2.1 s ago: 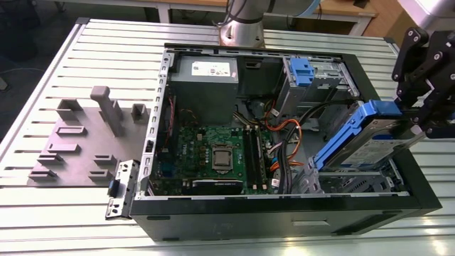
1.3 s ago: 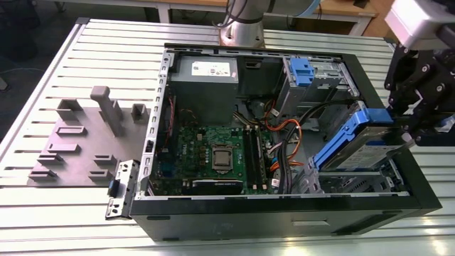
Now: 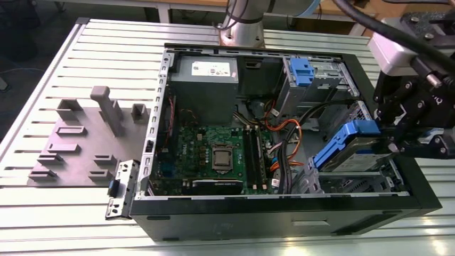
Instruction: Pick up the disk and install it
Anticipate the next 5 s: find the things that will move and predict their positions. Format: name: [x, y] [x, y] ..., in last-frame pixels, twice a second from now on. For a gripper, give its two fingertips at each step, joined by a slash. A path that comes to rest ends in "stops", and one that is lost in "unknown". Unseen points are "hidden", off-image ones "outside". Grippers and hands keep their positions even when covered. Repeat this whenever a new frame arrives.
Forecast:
hard disk in blue caddy: [353, 151] [351, 154] [349, 155] [347, 157] [343, 164] [340, 171] stops
black robot gripper: [371, 136]/[377, 149] [368, 139]/[373, 152] [364, 141]/[370, 154] [361, 144]/[367, 157] [357, 141]/[367, 159] [352, 138]/[367, 160] [351, 138]/[366, 161] [350, 138]/[365, 162] [350, 139]/[364, 162] stops

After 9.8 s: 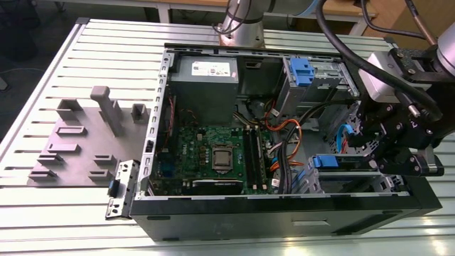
black robot gripper: [348, 140]/[361, 164] [347, 139]/[360, 161] [345, 136]/[357, 157] [344, 132]/[355, 152] [344, 130]/[354, 150] [344, 129]/[353, 148] [344, 131]/[353, 148] [345, 133]/[353, 148] [345, 134]/[352, 147] stops

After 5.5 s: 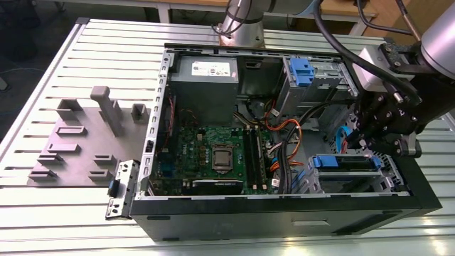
black robot gripper: [347, 139]/[350, 145] [348, 142]/[351, 148] [348, 145]/[352, 150] [348, 148]/[351, 154] [347, 148]/[351, 154] [346, 149]/[350, 154] stops

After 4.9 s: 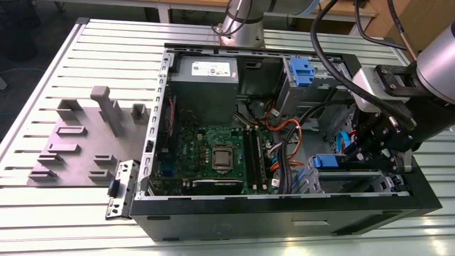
black robot gripper: [343, 151]/[347, 156] [343, 151]/[347, 156] [343, 150]/[347, 157] [343, 150]/[348, 158] [342, 149]/[348, 158] [344, 148]/[350, 158] [347, 146]/[352, 156] [350, 144]/[355, 154] [353, 142]/[359, 152] [357, 142]/[363, 152] [359, 142]/[366, 151]

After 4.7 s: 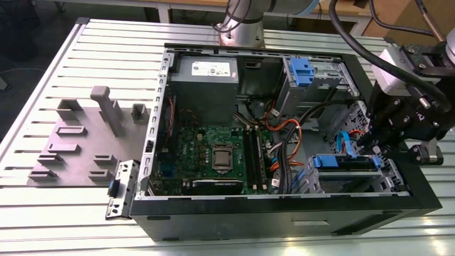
black robot gripper: [358, 142]/[364, 151] [361, 142]/[367, 151] [361, 142]/[368, 151] [361, 141]/[367, 151] [360, 139]/[366, 149] [357, 133]/[363, 143] [355, 130]/[361, 140] stops

